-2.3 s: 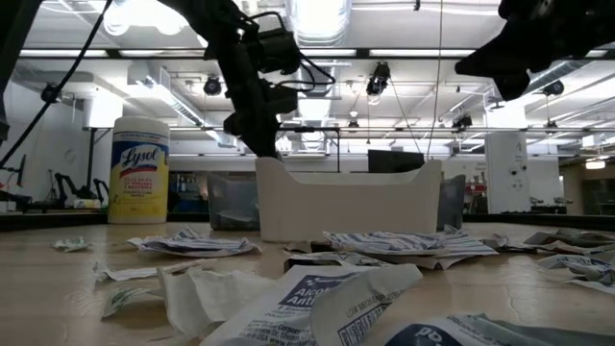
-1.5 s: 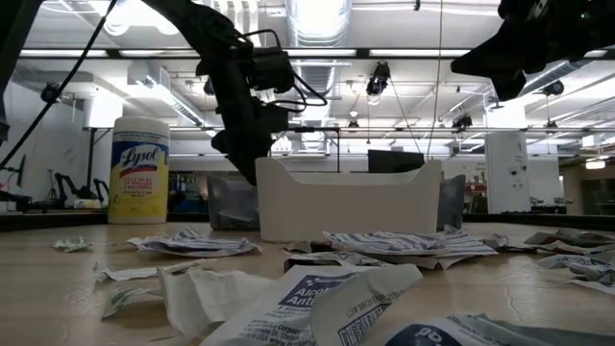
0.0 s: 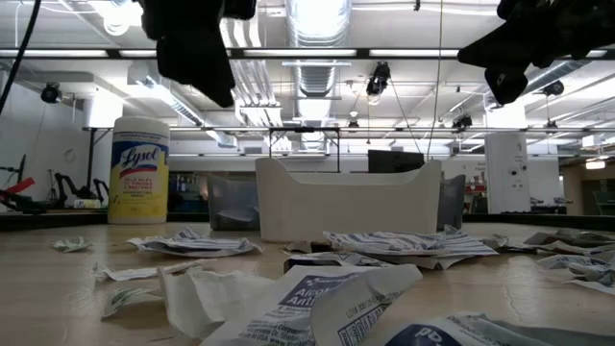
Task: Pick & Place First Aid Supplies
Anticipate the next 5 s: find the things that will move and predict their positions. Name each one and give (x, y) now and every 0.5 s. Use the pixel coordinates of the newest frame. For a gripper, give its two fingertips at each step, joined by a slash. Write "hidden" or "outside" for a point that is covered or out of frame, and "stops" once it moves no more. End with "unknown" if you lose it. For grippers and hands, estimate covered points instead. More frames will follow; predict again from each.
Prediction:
robot's left gripper: (229, 103)/(231, 89) (197, 148)/(195, 136) (160, 115)/(155, 101) (131, 107)/(122, 92) (125, 95)/(113, 82) (117, 88)/(105, 74) (107, 83)/(92, 68) stops
robot's right gripper: (457, 57)/(457, 57) (454, 40)/(454, 40) (434, 0)/(434, 0) outside outside outside outside outside outside outside outside

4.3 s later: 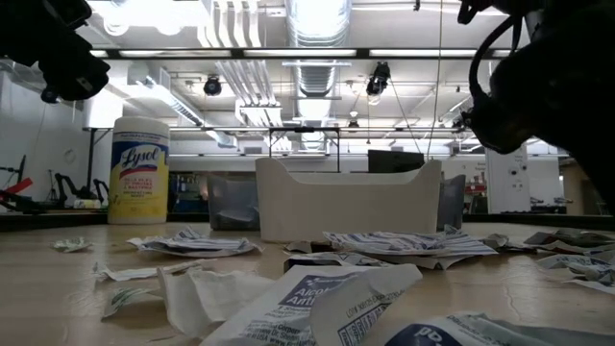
white wipe packet: hidden hidden hidden hidden (524, 62) (439, 63) (355, 64) (288, 65) (291, 66) (293, 68) (294, 72)
robot's left gripper: (106, 84)/(92, 69) (106, 83)/(92, 68) (107, 82)/(93, 66) (107, 82)/(93, 66) (108, 81)/(94, 65) (146, 51)/(137, 35) (195, 45)/(193, 29) (241, 54)/(245, 40) (278, 63)/(285, 52) (292, 69)/(301, 59) (293, 72)/(298, 67)
robot's right gripper: outside outside outside outside (500, 86)/(500, 86) (315, 67)/(315, 67) (298, 73)/(298, 73) (293, 65)/(293, 65) (297, 66)/(297, 66) stops

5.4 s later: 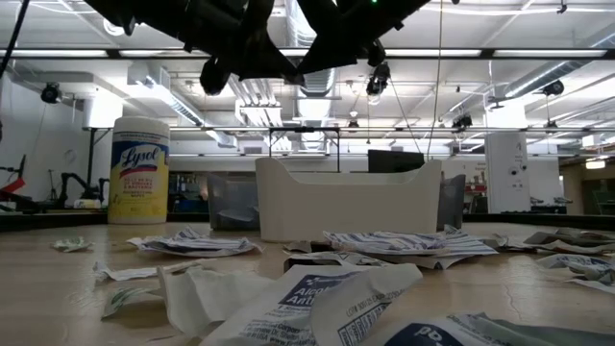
white wipe packet: (293, 74) (277, 104) (264, 128) (266, 149) hidden hidden hidden hidden hidden hidden hidden
robot's left gripper: (297, 71)/(297, 71) (277, 104)/(277, 104) (260, 127)/(260, 127) (262, 152)/(262, 152) (276, 173)/(276, 173) (274, 190)/(274, 190) (271, 193)/(272, 194) (232, 163)/(234, 162) (221, 106)/(222, 99) (191, 72)/(191, 57) (172, 79)/(169, 62)
robot's right gripper: (302, 72)/(302, 72) (358, 88)/(359, 88) (423, 73)/(424, 73) (451, 58)/(450, 60) (466, 36)/(465, 39) (466, 33)/(465, 36) (466, 32)/(464, 36) (466, 32)/(464, 36) (467, 28)/(465, 31) outside outside

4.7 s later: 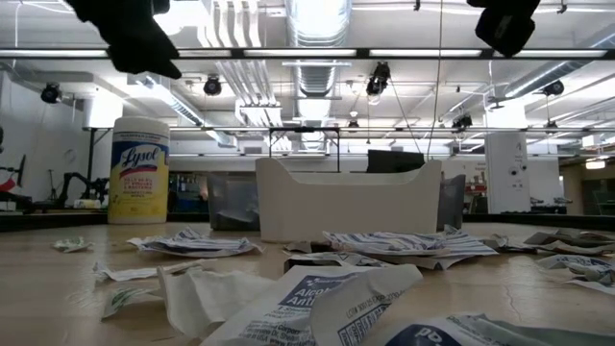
crumpled blue-and-white wipe packet: (578, 266) (578, 266) (578, 266) (578, 266) (578, 266) (578, 266) (578, 266) (579, 262) (592, 256) (533, 157) (395, 59)
robot's left gripper: (179, 75)/(178, 58) (171, 77)/(166, 60) (163, 79)/(153, 62) (150, 72)/(135, 53) (146, 73)/(130, 55) (146, 73)/(130, 55) (143, 73)/(125, 53) (141, 72)/(123, 52) (141, 72)/(124, 51) (149, 54)/(135, 25) (171, 28)/outside
robot's right gripper: outside/(472, 0) outside (563, 3)/(559, 11) (607, 63)/(600, 73) outside outside outside outside outside (522, 156)/(522, 156) (380, 54)/(380, 54)

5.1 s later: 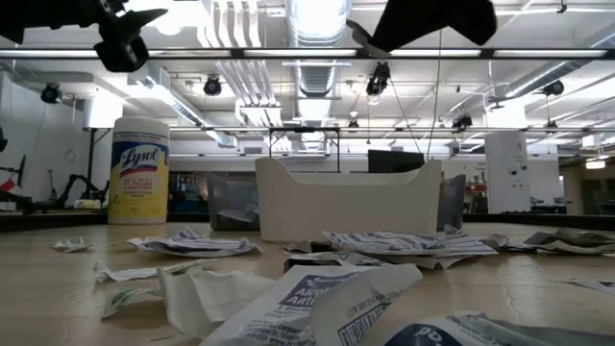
crumpled blue-and-white wipe packet: (367, 39) (332, 38) (316, 34) (312, 31) (311, 31) (310, 31) (300, 37) (287, 46) (279, 65) (275, 89) (279, 122)
robot's left gripper: (177, 30)/outside (212, 22)/outside (263, 34)/(260, 5) (309, 45)/(311, 20) (312, 42)/(317, 18) (315, 42)/(319, 27) (315, 31)/(315, 31) (299, 31)/(299, 30) (276, 65)/(276, 65) (275, 87)/(275, 87) (280, 121)/(280, 121)
robot's right gripper: (371, 54)/(371, 54) (334, 48)/(334, 48) (324, 45)/(324, 45) (319, 39)/(319, 39) (319, 38)/(319, 38) (318, 38)/(319, 38) (320, 41)/(320, 41) (332, 38)/(332, 38) (405, 35)/(405, 35) outside outside

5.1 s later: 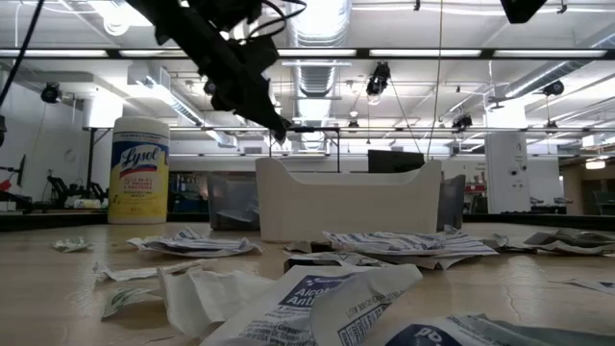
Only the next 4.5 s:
crumpled blue-and-white wipe packet: (280, 131) (280, 146) (281, 156) hidden hidden hidden hidden hidden hidden hidden
robot's left gripper: (282, 129)/(282, 129) (281, 156)/(281, 156) (274, 160)/(274, 160) (272, 182)/(272, 182) (270, 192)/(271, 192) (249, 170)/(254, 169) (222, 98)/(229, 86) (221, 55)/(225, 30) (221, 55)/(218, 22) (272, 77)/(280, 20)
robot's right gripper: outside outside (502, 29)/(502, 29) (499, 46)/(499, 46) (493, 61)/(493, 61) stops

